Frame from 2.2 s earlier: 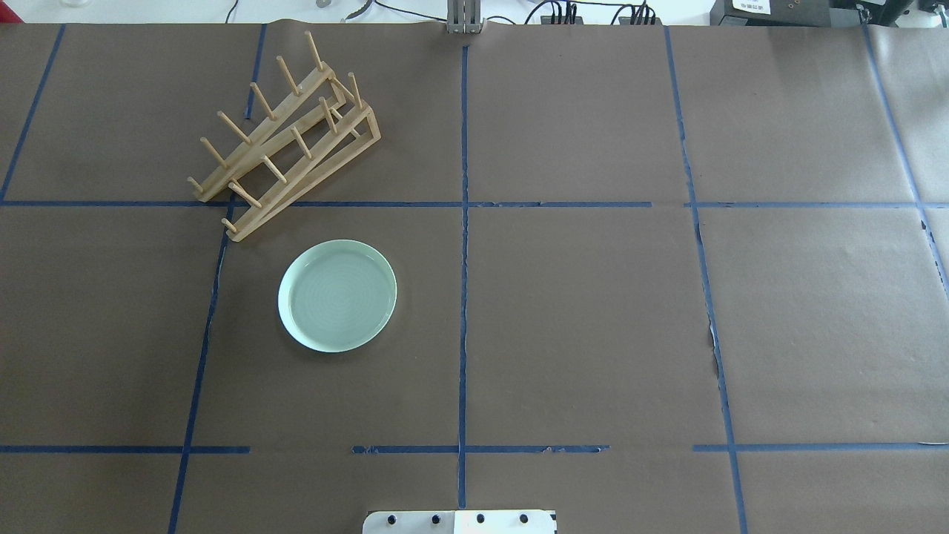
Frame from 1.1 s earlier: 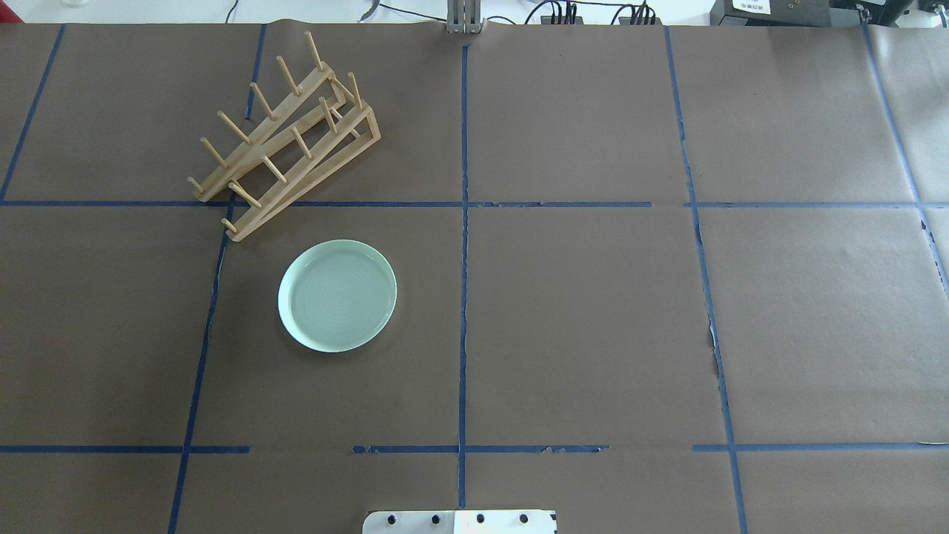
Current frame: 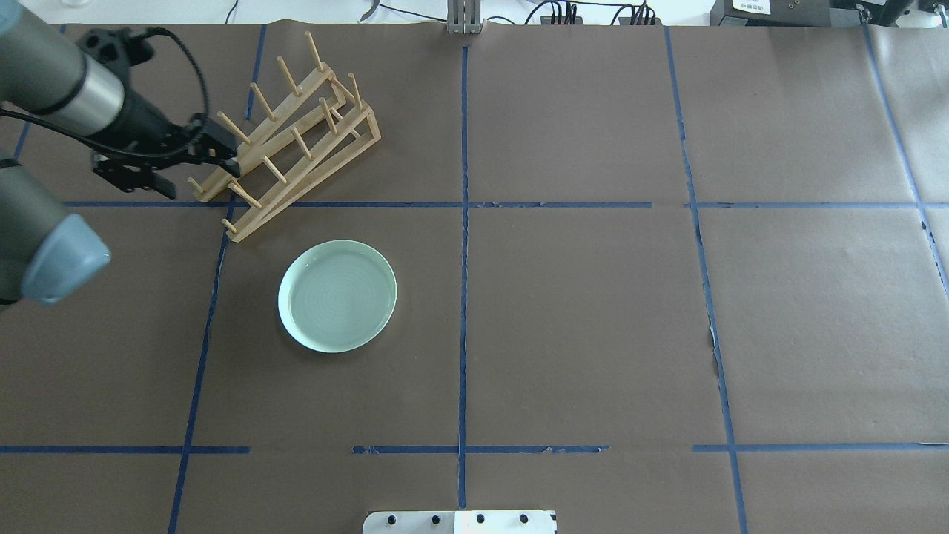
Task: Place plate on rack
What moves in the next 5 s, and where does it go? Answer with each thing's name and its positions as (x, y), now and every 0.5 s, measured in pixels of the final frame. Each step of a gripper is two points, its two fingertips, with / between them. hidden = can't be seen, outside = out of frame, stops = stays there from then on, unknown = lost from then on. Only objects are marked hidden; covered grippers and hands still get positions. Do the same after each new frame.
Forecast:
pale green plate: (338, 295) (338, 295) (338, 295) (338, 295) (335, 293) (346, 272) (363, 210) (349, 106) (317, 47) (282, 24) (279, 20)
robot's left gripper: (168, 188)/(229, 170) (321, 231)/(380, 221) (364, 269)/(415, 265) (369, 289)/(412, 286) (373, 295)/(400, 294) (390, 281)/(391, 281) (403, 171)/(405, 171) (359, 42)/(359, 40) outside outside outside

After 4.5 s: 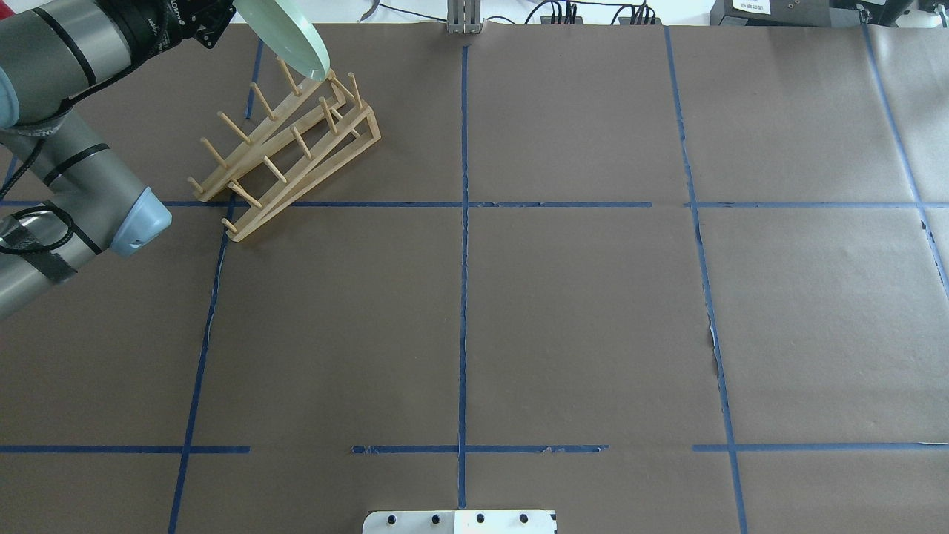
pale green plate: (280, 22) (279, 20) (289, 14) (300, 26) (308, 47) (316, 68) stops
robot's left gripper: outside outside outside outside (303, 12)/(304, 10) (309, 31)/(310, 30) (311, 37)/(313, 32) (283, 36)/outside (167, 52)/(204, 24) outside/(13, 85) outside

